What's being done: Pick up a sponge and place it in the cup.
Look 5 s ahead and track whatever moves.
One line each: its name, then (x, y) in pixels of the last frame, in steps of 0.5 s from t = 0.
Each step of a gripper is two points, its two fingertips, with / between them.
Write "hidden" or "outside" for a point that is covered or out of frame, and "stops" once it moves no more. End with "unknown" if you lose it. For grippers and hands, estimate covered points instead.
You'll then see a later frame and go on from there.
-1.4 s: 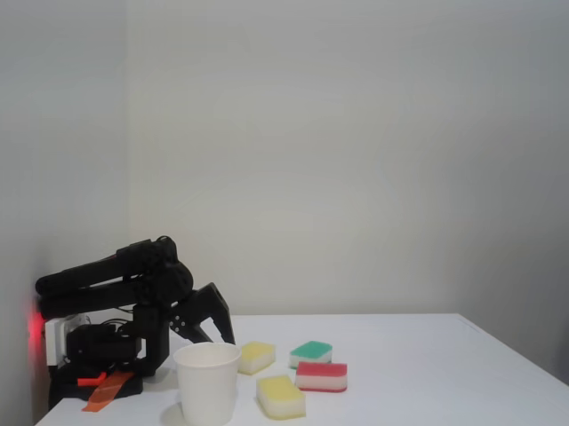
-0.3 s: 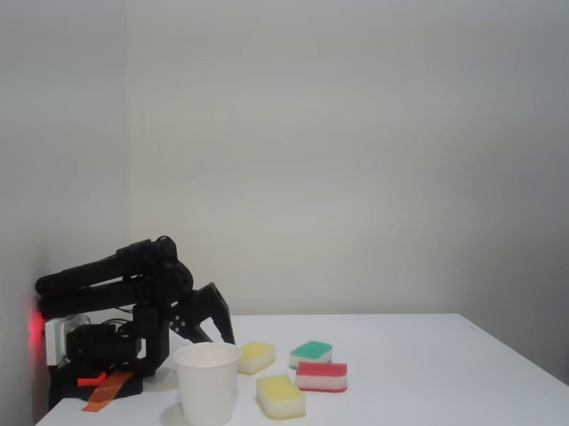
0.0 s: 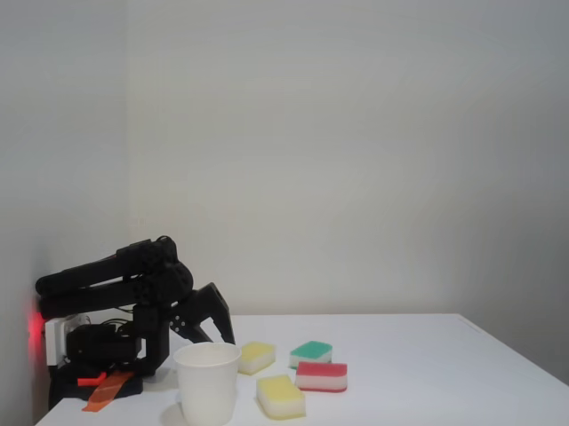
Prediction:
yellow and white sponge: (255, 358) (255, 358) (255, 358) (255, 358) (255, 358) (255, 358) (255, 358) (255, 358) (262, 351) (269, 343) (276, 336)
black robot gripper: (220, 352)/(236, 350) (220, 352)/(236, 350) (220, 352)/(236, 350) (220, 352)/(236, 350) (217, 345)/(231, 342) (209, 326)/(219, 324) (210, 334)/(239, 326) (225, 340)/(261, 331) (240, 342)/(268, 334) (256, 343)/(275, 338) (271, 345)/(282, 341)

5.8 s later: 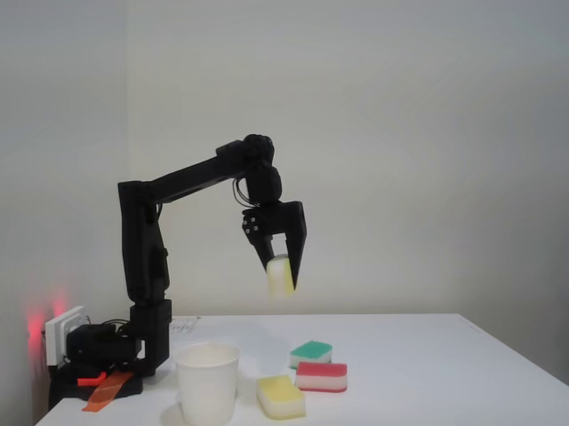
yellow and white sponge: (280, 277) (242, 292) (216, 306) (209, 332) (207, 365) (206, 372) stops
black robot gripper: (275, 286)/(294, 289) (236, 299)/(254, 308) (210, 311)/(226, 323) (194, 319)/(221, 328) (178, 323)/(222, 327) (234, 298)/(251, 300) (245, 319)/(251, 321) (236, 336)/(244, 336) (228, 349)/(238, 347) stops

